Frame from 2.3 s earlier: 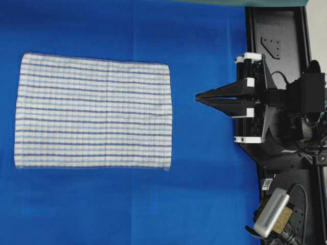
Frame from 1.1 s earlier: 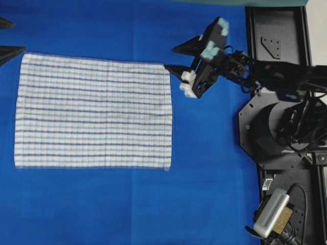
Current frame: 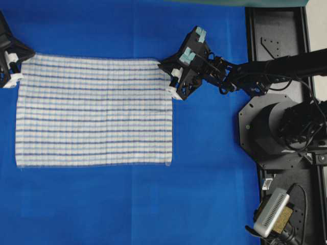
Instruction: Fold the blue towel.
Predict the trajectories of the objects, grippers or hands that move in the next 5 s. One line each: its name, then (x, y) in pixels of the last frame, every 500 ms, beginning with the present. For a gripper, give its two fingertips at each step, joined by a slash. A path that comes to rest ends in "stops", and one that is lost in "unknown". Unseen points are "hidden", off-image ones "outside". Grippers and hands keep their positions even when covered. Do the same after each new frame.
blue-striped white towel: (95, 111) (95, 111) (95, 115) (95, 128) (94, 137) stops
left gripper: (35, 53)/(35, 54) (36, 53)/(35, 54) (35, 66)/(34, 68) (29, 102)/(28, 104) (22, 133)/(21, 136) (23, 144)/(22, 147) (27, 141)/(26, 154) (28, 121)/(28, 146) (27, 104)/(29, 127) (27, 109)/(27, 118) (26, 114)/(26, 115)
right gripper: (158, 63)/(158, 65) (159, 61)/(159, 64) (161, 69)/(161, 71) (164, 99)/(164, 102) (166, 130)/(165, 134) (163, 143)/(162, 148) (160, 146)/(159, 158) (164, 124)/(161, 146) (168, 106)/(163, 126) (165, 110)/(163, 119) (163, 113)/(162, 116)

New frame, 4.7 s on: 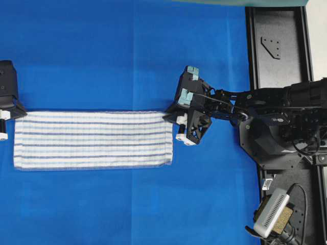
blue-striped white towel: (93, 140) (92, 139) (92, 132) (90, 118) (99, 112) (117, 107) (135, 95) (136, 94) (125, 100) (114, 102) (110, 104)
left gripper: (27, 113)/(27, 115) (26, 114)/(25, 115) (30, 111)/(29, 113) (24, 121)/(23, 123) (42, 148)/(42, 151) (80, 168)/(79, 171) (126, 168)/(125, 171) (135, 166)/(135, 169) (116, 165)/(115, 167) (100, 166)/(99, 168) (92, 159)/(92, 165)
right gripper: (163, 115)/(163, 118) (162, 112)/(162, 115) (164, 105)/(163, 107) (165, 103)/(164, 106) (163, 70)/(162, 72) (151, 42)/(151, 45) (144, 23)/(143, 26) (140, 19)/(139, 21) (118, 19)/(118, 21) (104, 25)/(104, 27) (106, 27)/(104, 33)

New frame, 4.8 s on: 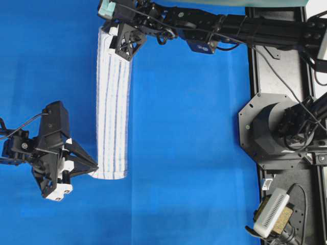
blue-striped white towel: (112, 104) (106, 104) (100, 104) (100, 104) (100, 104) (100, 104) (100, 104) (101, 103) (102, 102) (101, 103) (101, 109)
left gripper: (98, 166)/(98, 168) (81, 148)/(82, 160) (64, 131)/(66, 151) (53, 81)/(58, 101) (52, 59)/(57, 79) (56, 40)/(62, 60) (70, 18)/(77, 35) (81, 28)/(84, 37) (92, 37)/(91, 39) (87, 37)/(86, 38) (81, 48)/(80, 50)
right gripper: (102, 28)/(102, 30) (112, 27)/(109, 38) (123, 26)/(116, 45) (153, 41)/(146, 62) (159, 46)/(151, 66) (155, 43)/(147, 63) (139, 26)/(131, 44) (133, 32)/(129, 42) (127, 38)/(126, 41) (126, 38)/(125, 41) (125, 51)/(124, 54)

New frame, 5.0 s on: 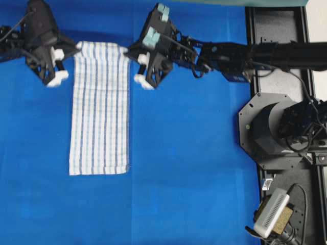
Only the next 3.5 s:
blue-striped white towel: (101, 109) (100, 125) (99, 134) (99, 137) stops
left gripper: (81, 48)/(80, 50) (80, 107)/(79, 110) (78, 141)/(78, 145) (76, 156)/(76, 161) (78, 152)/(78, 169) (74, 149)/(72, 175) (47, 140)/(41, 171) (19, 129)/(9, 161)
right gripper: (125, 51)/(124, 54) (123, 98)/(122, 101) (121, 126)/(120, 130) (121, 141)/(118, 147) (122, 139)/(119, 156) (125, 136)/(124, 161) (144, 127)/(147, 154) (169, 115)/(172, 142)

